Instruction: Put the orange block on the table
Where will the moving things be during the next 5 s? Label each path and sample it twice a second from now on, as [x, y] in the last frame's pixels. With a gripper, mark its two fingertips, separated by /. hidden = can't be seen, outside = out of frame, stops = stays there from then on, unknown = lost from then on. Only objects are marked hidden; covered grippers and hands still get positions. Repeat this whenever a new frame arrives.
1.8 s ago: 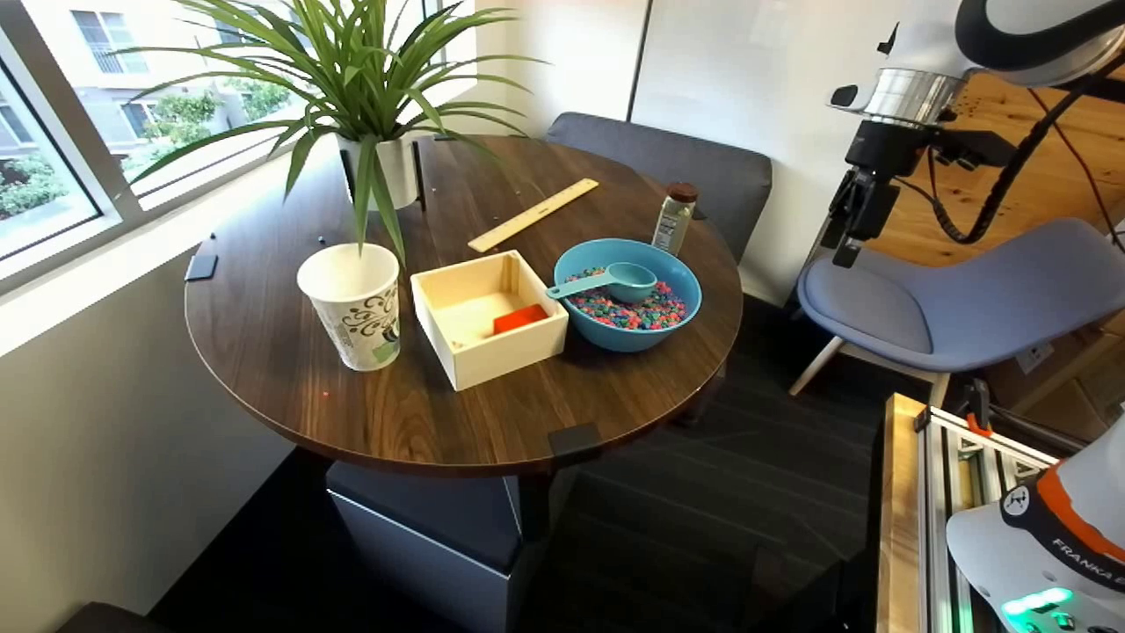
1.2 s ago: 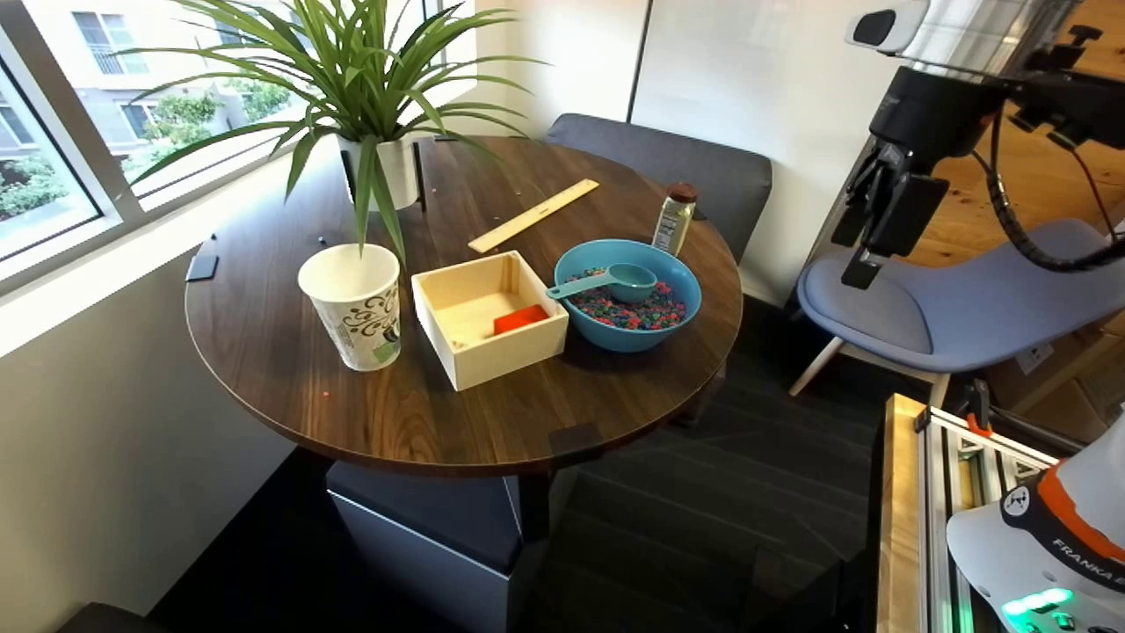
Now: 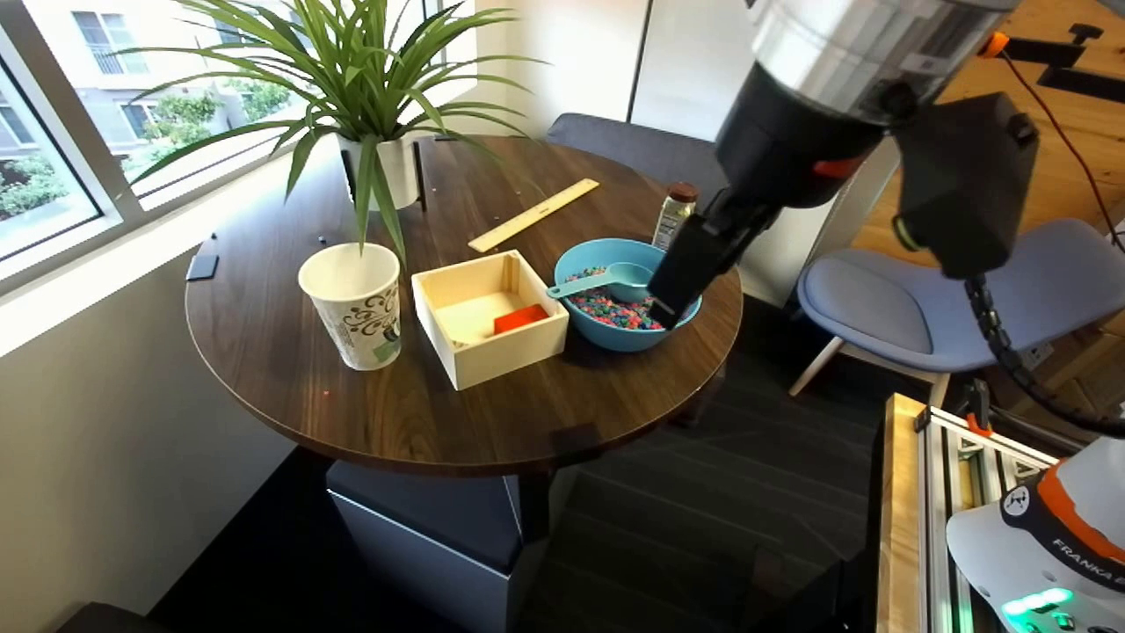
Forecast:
gripper: [720, 258]/[666, 314] [579, 248]/[523, 292] [576, 243]/[520, 284] [580, 265]/[521, 295] [567, 272]/[499, 302] [556, 282]/[478, 299] [519, 292]/[442, 308] [514, 273]/[447, 299] [531, 285]/[464, 312] [530, 308]/[460, 338] [537, 321]/[468, 351]

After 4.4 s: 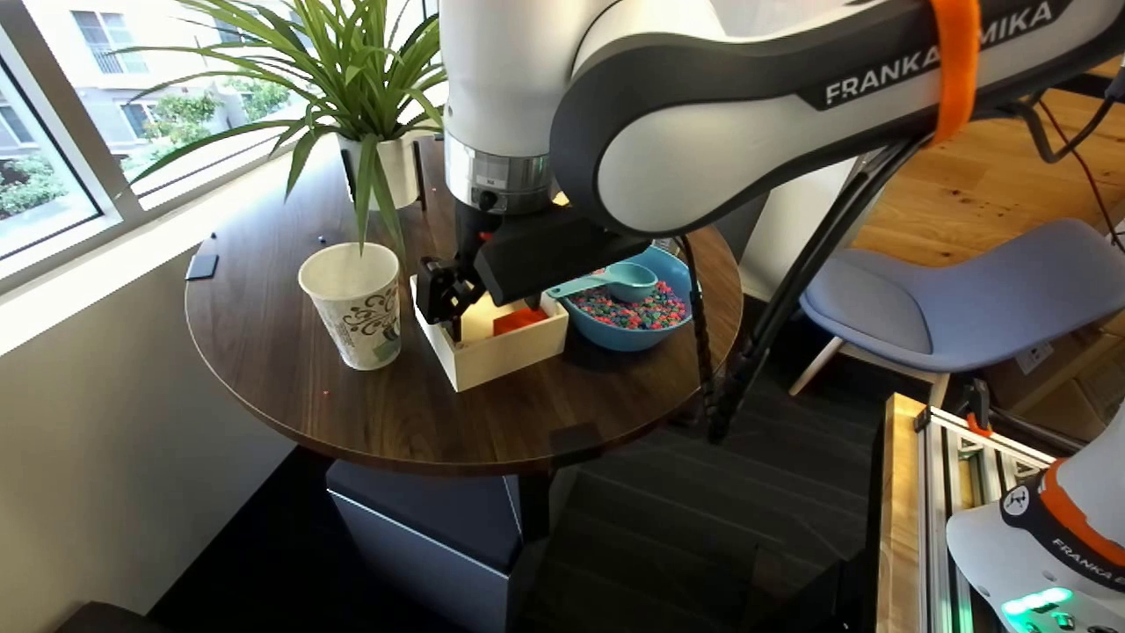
gripper: [528, 304]/[457, 333] [537, 320]/[468, 350] [540, 324]/[469, 351] [538, 328]/[467, 352] [529, 329]/[462, 352] [509, 333]/[480, 341] [482, 313]/[481, 313] [497, 310]/[451, 318] [517, 323]/[438, 336] [519, 325]/[443, 344] [508, 290]/[446, 323]

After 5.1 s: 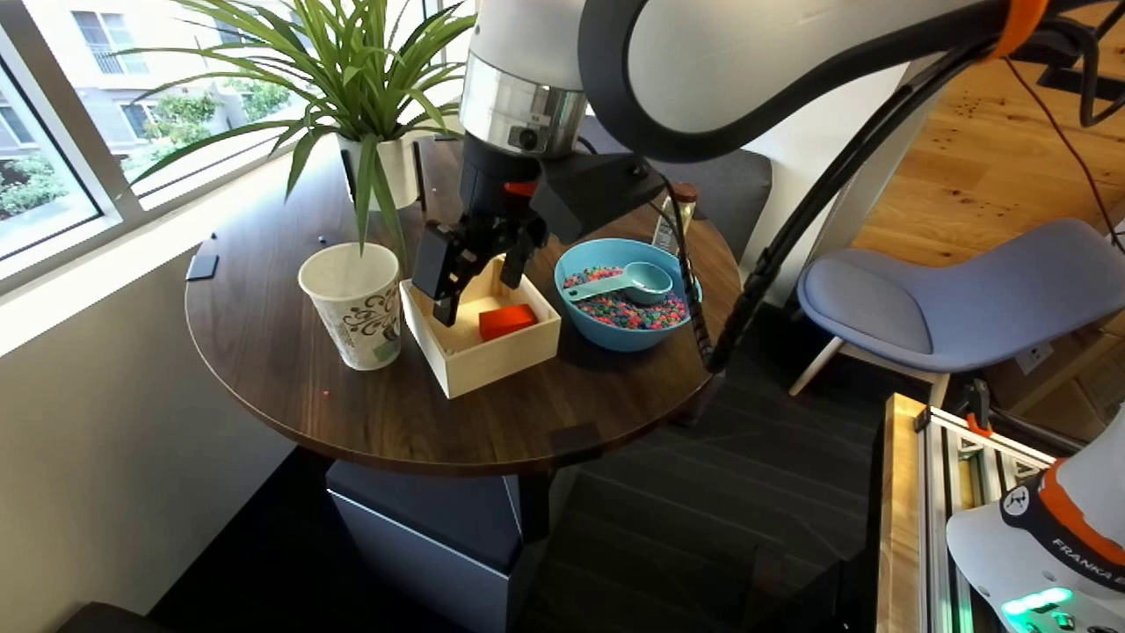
orange block: [508, 324] [508, 324] [508, 324] [508, 324] [508, 324] [508, 324] [508, 324] [509, 324] [514, 327] [525, 332] [534, 339]
wooden box: [480, 327] [480, 327] [480, 327] [480, 327] [480, 327] [480, 327] [480, 327] [481, 328] [486, 331] [497, 335] [506, 339]
gripper: [506, 283]/[448, 318] [503, 263]/[465, 310] [520, 269]/[498, 319] [551, 276]/[545, 327] [566, 283]/[567, 334] [492, 279]/[499, 334] [478, 275]/[487, 324] [478, 283]/[491, 331] [495, 295]/[515, 341] [500, 309]/[520, 354] [490, 320]/[506, 362]

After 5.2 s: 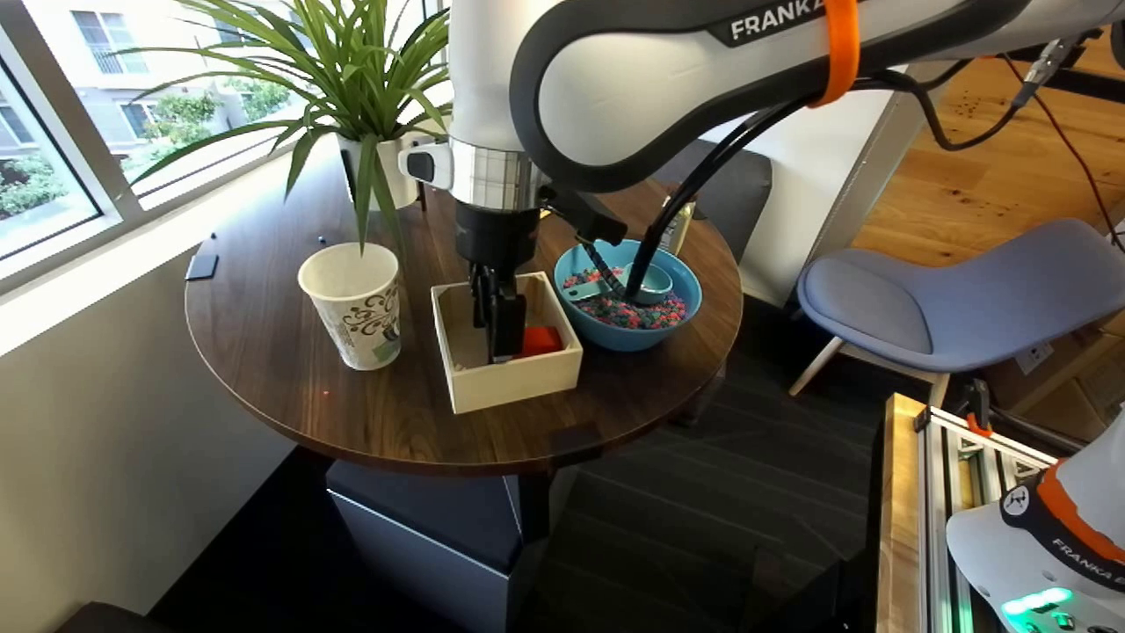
gripper: [483, 327]/[498, 373] [468, 335]/[478, 380] [472, 313]/[486, 362] [498, 314]/[515, 367] [492, 326]/[509, 380] [488, 329]/[504, 383] [501, 318]/[517, 367] [498, 336]/[512, 385] [496, 346]/[509, 391] [488, 343]/[492, 362] [480, 337]/[480, 337]

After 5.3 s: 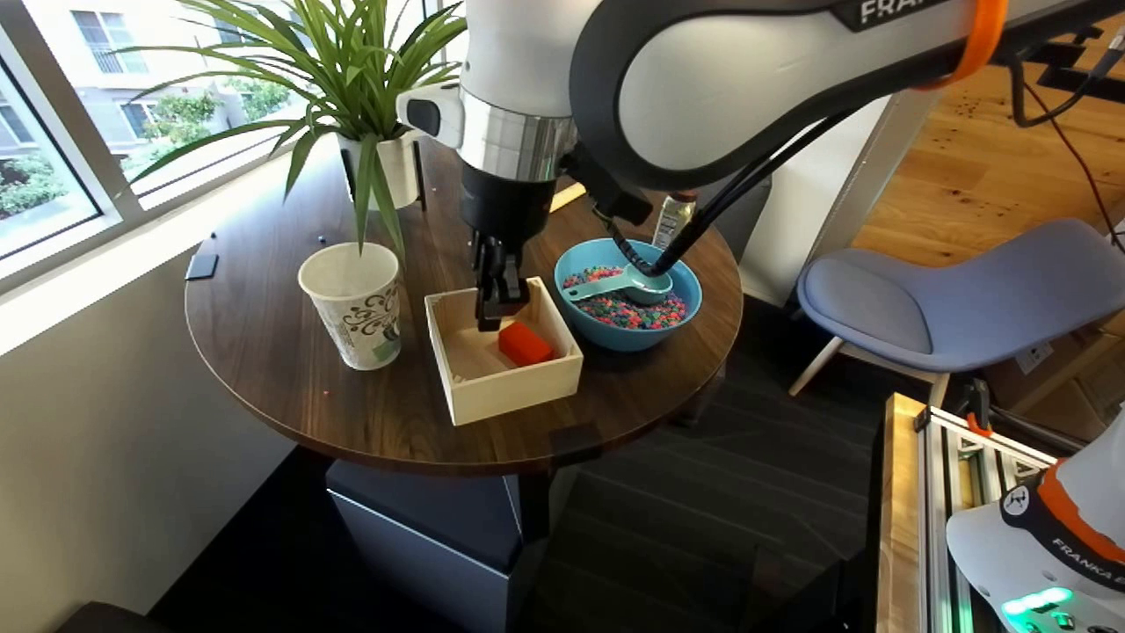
orange block: [526, 346] [526, 346] [526, 346] [526, 346] [527, 346] [530, 347] [532, 349] [518, 339] [509, 297] [541, 228] [571, 165]
gripper: [485, 317]/[487, 326] [503, 298]/[506, 341] [514, 299]/[504, 359] [534, 301]/[519, 360] [535, 296]/[504, 351] [536, 311]/[498, 363] [535, 333]/[507, 368] [522, 344]/[505, 362] [503, 280]/[485, 296] [568, 170]/[550, 181] [572, 165]/[555, 175]

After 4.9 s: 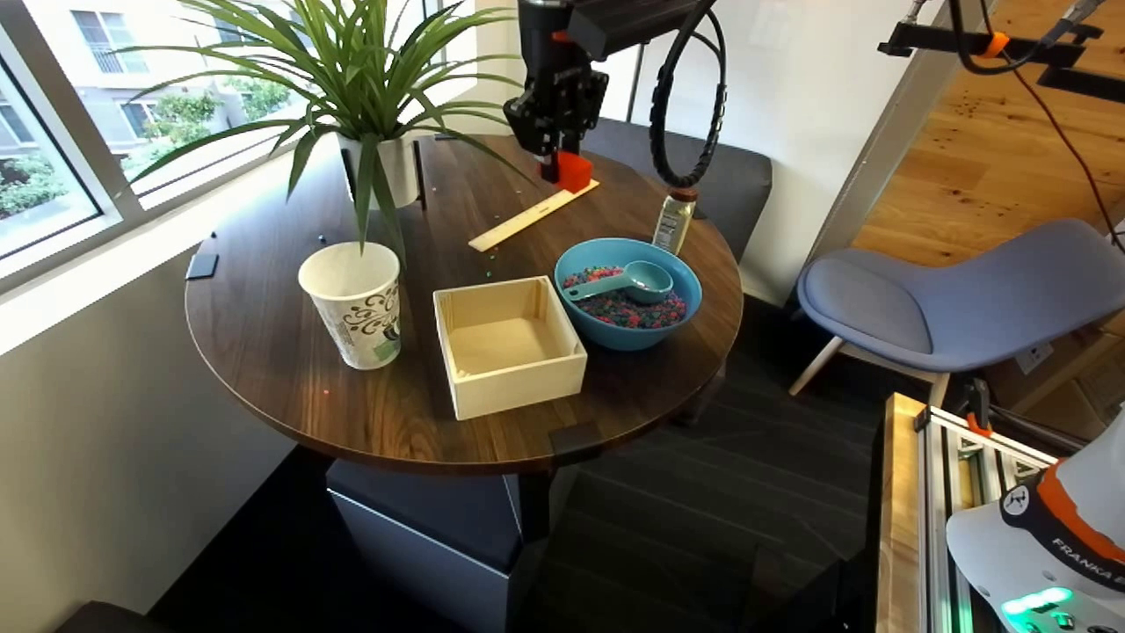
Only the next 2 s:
orange block: [568, 169] [591, 173] [602, 192] [604, 215] [602, 229]
gripper: [570, 168]/[553, 178] [596, 164]/[580, 173] [604, 190]/[589, 197] [606, 214]/[592, 222] [614, 206]/[584, 221]

